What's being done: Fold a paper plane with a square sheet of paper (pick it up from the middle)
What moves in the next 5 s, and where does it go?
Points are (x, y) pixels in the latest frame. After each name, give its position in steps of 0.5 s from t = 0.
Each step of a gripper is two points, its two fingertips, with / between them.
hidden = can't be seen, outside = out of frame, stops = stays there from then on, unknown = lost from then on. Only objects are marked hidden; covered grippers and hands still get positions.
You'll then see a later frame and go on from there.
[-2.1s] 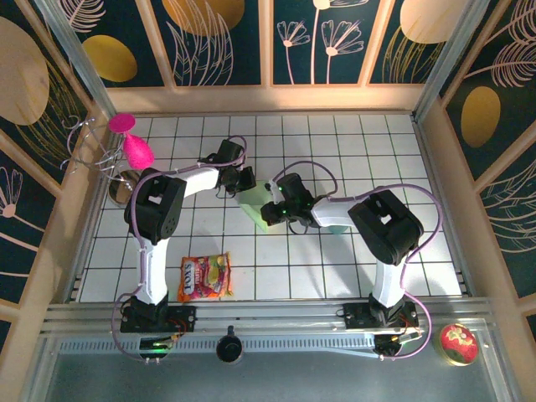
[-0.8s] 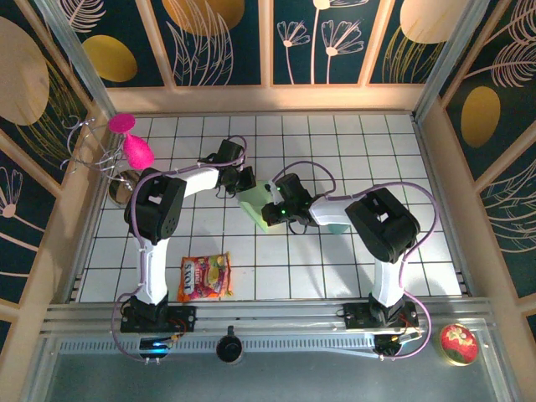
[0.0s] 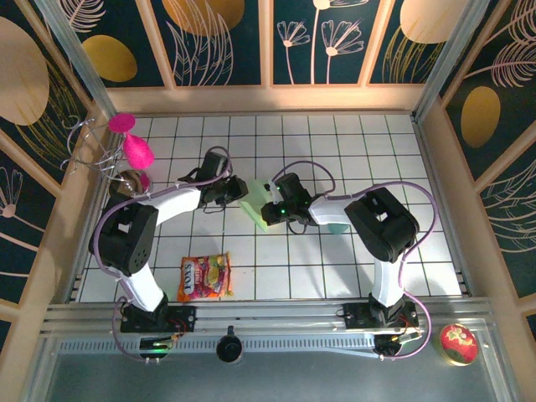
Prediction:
robot's left gripper: (241, 193)/(245, 191) (252, 203)/(255, 202) (249, 211)/(251, 210) (248, 212)/(250, 211) (248, 212)/(250, 211) (248, 212)/(250, 211) (249, 207)/(252, 206) stops
robot's right gripper: (263, 213)/(263, 213) (263, 213)/(263, 213) (263, 213)/(263, 213) (263, 214)/(263, 214) (263, 206)/(267, 206) (255, 222)/(256, 222) (256, 224)/(256, 224) (256, 225)/(256, 225) (251, 216)/(251, 216) (255, 220)/(256, 220) (268, 230)/(269, 230)

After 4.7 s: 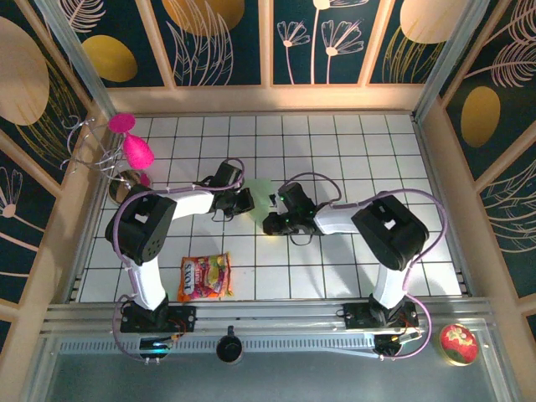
robot's left gripper: (249, 206)/(250, 206) (250, 207)/(251, 206) (252, 204)/(253, 204) (256, 212)/(257, 212) (251, 208)/(252, 208) (230, 188)/(231, 188) (226, 189)/(231, 187) (240, 203)/(247, 198) (242, 206)/(247, 202) (248, 202)/(253, 198) (249, 199)/(253, 196)
robot's right gripper: (264, 228)/(264, 228) (260, 218)/(260, 218) (261, 222)/(261, 222) (261, 222)/(261, 222) (262, 220)/(262, 220) (262, 219)/(262, 219) (256, 202)/(262, 203) (263, 204)/(269, 205) stops

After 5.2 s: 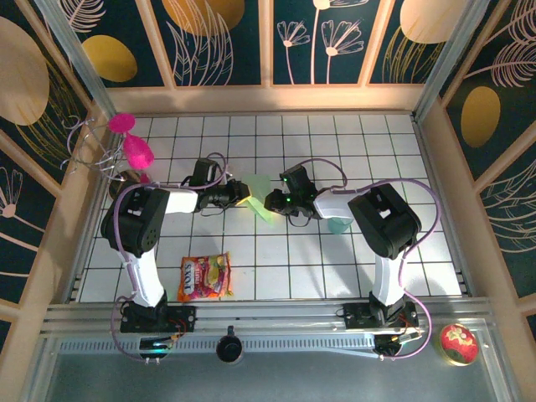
green sheet of paper: (257, 195) (257, 195) (251, 191) (247, 189) (247, 190) (244, 192) (242, 196) (239, 200) (239, 202) (241, 203) (245, 205)
robot's left gripper: (248, 196)/(251, 194) (247, 196)/(248, 196) (245, 189)/(245, 189) (245, 190)/(245, 190) (245, 190)/(245, 190) (239, 187)/(245, 182) (222, 183)/(230, 176) (226, 205)/(232, 197) (233, 206)/(239, 199) (232, 208)/(239, 200) (236, 208)/(243, 201)
robot's right gripper: (266, 204)/(270, 205) (269, 199)/(276, 201) (251, 205)/(261, 202) (252, 208)/(261, 205) (254, 208)/(261, 205) (257, 207)/(257, 207) (252, 208)/(252, 208) (246, 209)/(246, 209) (249, 215)/(249, 215) (250, 216)/(250, 216) (254, 218)/(254, 218)

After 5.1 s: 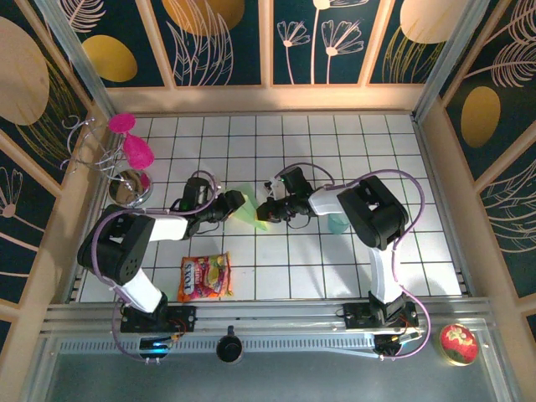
robot's left gripper: (238, 206)/(245, 200) (237, 206)/(246, 200) (237, 205)/(247, 199) (236, 205)/(247, 199) (236, 205)/(247, 198) (236, 205)/(247, 198) (235, 204)/(246, 198) (237, 191)/(247, 186) (248, 196)/(252, 193) (251, 203)/(254, 201) (252, 201)/(255, 199)

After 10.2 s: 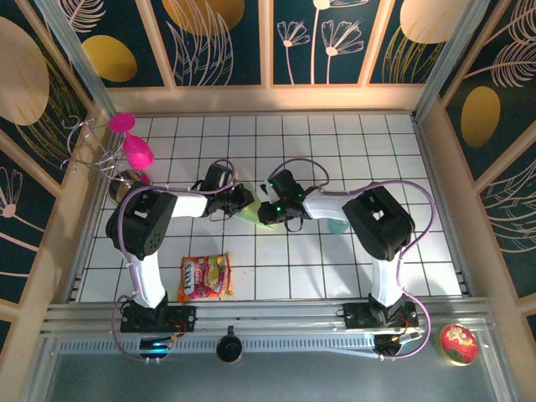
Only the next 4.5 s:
robot's right gripper: (261, 218)/(262, 217) (267, 223)/(268, 223) (273, 224)/(277, 224) (262, 212)/(264, 212) (261, 216)/(261, 216) (263, 218)/(263, 218) (273, 219)/(273, 219) (259, 213)/(259, 213) stops

